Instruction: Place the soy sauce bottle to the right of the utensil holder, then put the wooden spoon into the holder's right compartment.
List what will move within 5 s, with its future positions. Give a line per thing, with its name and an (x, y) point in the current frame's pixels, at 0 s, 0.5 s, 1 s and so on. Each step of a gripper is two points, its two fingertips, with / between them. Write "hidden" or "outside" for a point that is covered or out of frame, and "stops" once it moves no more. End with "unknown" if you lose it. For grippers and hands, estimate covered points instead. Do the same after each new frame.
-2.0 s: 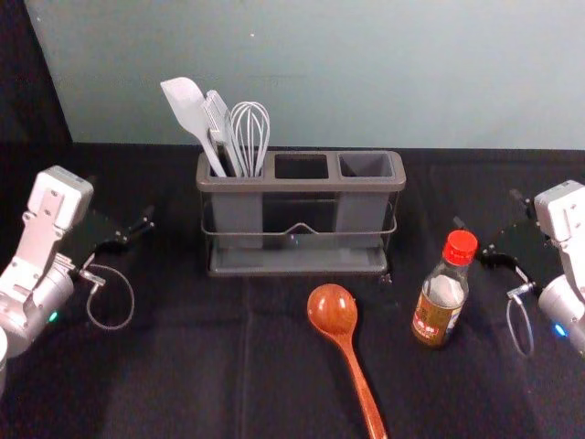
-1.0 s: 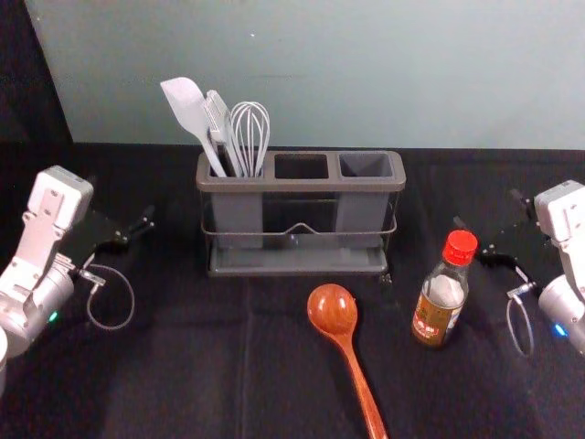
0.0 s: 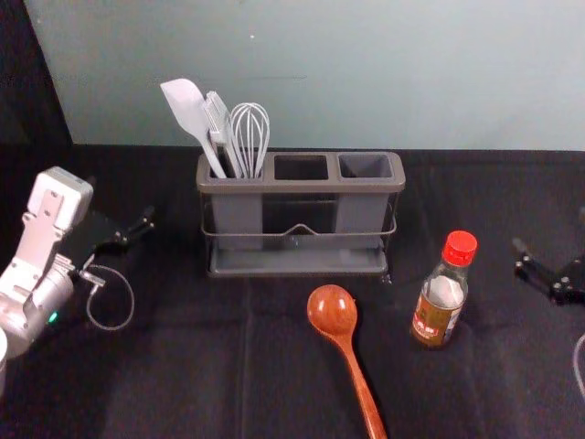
soy sauce bottle with red cap: (443, 292) (443, 292) (443, 292) (443, 292) (445, 291) (449, 284) (447, 256) (445, 227) (435, 216) (424, 210) (424, 210)
robot's right gripper: (515, 246)/(579, 215) (484, 258)/(544, 224) (441, 260)/(496, 229) (414, 248)/(464, 219) (426, 244)/(455, 227) (440, 239)/(461, 225) (457, 205)/(474, 191) (437, 179)/(453, 167) (420, 165)/(436, 153) (416, 157)/(438, 143) (423, 152)/(466, 126)

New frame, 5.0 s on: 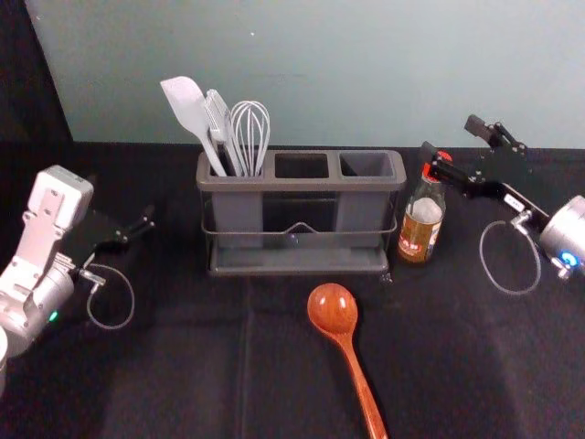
robot's right gripper: (423, 152)/(466, 126) (408, 189)/(454, 157) (354, 257)/(399, 217) (341, 271)/(385, 230) (328, 298)/(373, 262) (317, 328)/(359, 295) (317, 325)/(359, 292) (324, 333)/(368, 300) (324, 337)/(372, 310) (307, 331)/(356, 303) (305, 329)/(355, 300)

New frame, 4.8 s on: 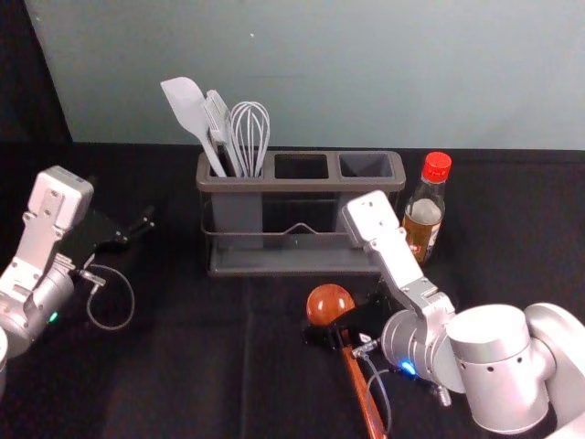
wooden spoon: (348, 353) (348, 353) (350, 351) (381, 348) (410, 335) (431, 291) (436, 284) (438, 246) (415, 176) (389, 109) (373, 89)
robot's right gripper: (306, 330)/(355, 301) (304, 327)/(353, 299) (308, 321)/(349, 298) (317, 337)/(356, 307) (358, 302)/(400, 267) (388, 240)/(442, 206) (394, 234)/(450, 201) (404, 202)/(464, 169) (370, 133)/(426, 95) (345, 67)/(399, 28) (324, 23)/outside

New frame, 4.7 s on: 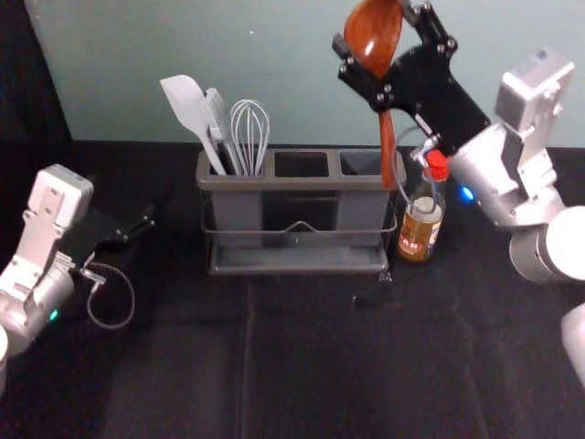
wooden spoon: (381, 81) (368, 94) (356, 106) (353, 129) (351, 151) (350, 165) stops
robot's right gripper: (337, 43)/(390, 3) (320, 24)/outside (312, 72)/(359, 32) (313, 117)/(357, 80) (316, 121)/(367, 82) (330, 76)/(393, 34) (362, 147)/(427, 110) (433, 201)/(498, 177) (479, 210)/(539, 191) (464, 176)/(519, 155) (462, 177)/(514, 154)

